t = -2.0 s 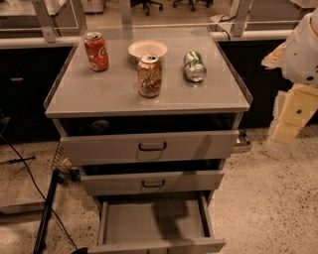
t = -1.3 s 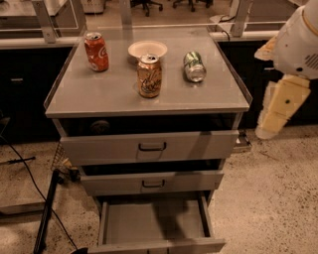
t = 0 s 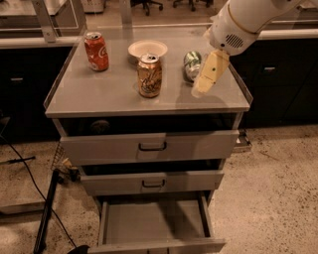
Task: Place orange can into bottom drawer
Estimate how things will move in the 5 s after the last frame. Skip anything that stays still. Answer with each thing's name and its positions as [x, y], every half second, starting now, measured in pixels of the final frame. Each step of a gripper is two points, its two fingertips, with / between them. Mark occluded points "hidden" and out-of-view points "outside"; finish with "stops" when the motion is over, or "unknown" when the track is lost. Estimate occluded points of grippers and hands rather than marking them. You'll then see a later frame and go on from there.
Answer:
robot gripper: [196, 95]/[195, 83] [193, 96]/[192, 83] [183, 96]/[183, 82] [174, 94]/[175, 80] [165, 92]/[166, 78] [157, 94]/[158, 78] [149, 95]/[149, 77] [144, 92]/[146, 76] [140, 89]/[142, 76] [138, 86]/[141, 75] [141, 84]/[144, 73]

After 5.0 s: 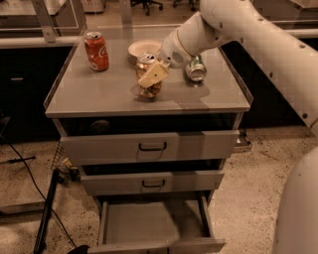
orange can: [149, 75] [157, 78] [161, 99] [160, 122] [156, 133] [160, 149] [167, 164] [171, 181] [171, 188] [169, 197] [166, 206]
robot gripper: [141, 84]/[144, 73] [148, 88]/[151, 75] [152, 110]/[155, 94] [152, 134]/[155, 113] [148, 145]/[151, 124] [153, 162]/[155, 138] [160, 176]/[161, 151] [164, 193]/[165, 169] [163, 199]/[165, 175] [162, 208]/[163, 184] [160, 219]/[161, 196]

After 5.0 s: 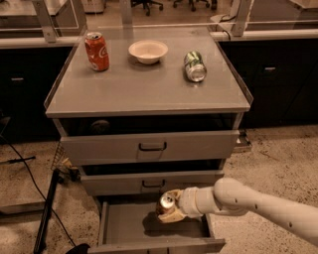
orange can: [166, 206] [164, 213] [165, 216] [166, 217] [162, 216] [162, 217] [160, 217] [161, 218] stops
robot gripper: [160, 219]/[161, 196] [159, 225]/[160, 202] [159, 227]/[161, 205] [160, 227]/[161, 207] [158, 226]/[158, 207] [158, 226]/[158, 208] [157, 227]/[158, 208] [157, 228]/[158, 209] stops

